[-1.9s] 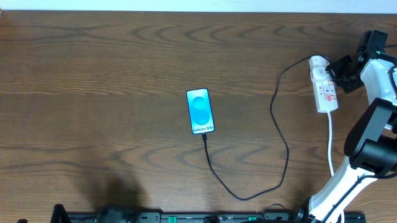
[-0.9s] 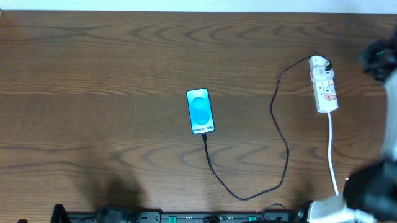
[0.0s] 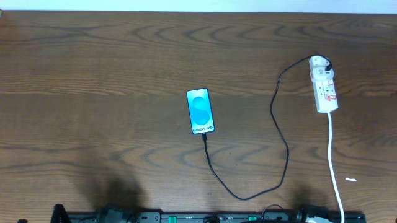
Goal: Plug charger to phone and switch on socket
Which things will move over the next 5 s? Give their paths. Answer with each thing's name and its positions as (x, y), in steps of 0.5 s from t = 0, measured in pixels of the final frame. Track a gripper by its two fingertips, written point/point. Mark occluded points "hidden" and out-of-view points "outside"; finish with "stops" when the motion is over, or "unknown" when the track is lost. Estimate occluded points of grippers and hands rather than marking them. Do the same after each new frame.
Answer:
robot's left gripper: (27, 220)/(65, 207) outside/(68, 210) outside/(70, 215) outside/(69, 213) (31, 191)/(63, 176) (84, 134)/(109, 123) (97, 132)/(121, 122) stops

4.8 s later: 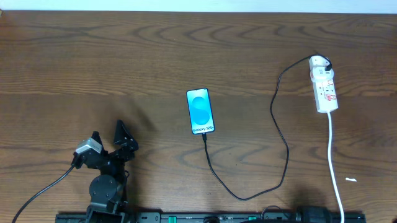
robot's right gripper: outside outside outside outside (353, 120)/(388, 136) (328, 114)/(360, 125) (319, 114)/(350, 123) (313, 117)/(343, 127) (305, 122)/(337, 131) stops

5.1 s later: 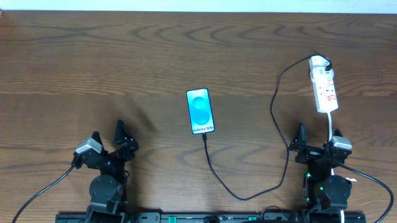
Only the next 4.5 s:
robot's left gripper: (97, 132)/(121, 123) (97, 132)/(121, 123) (99, 131)/(128, 123) (112, 127)/(144, 128) stops

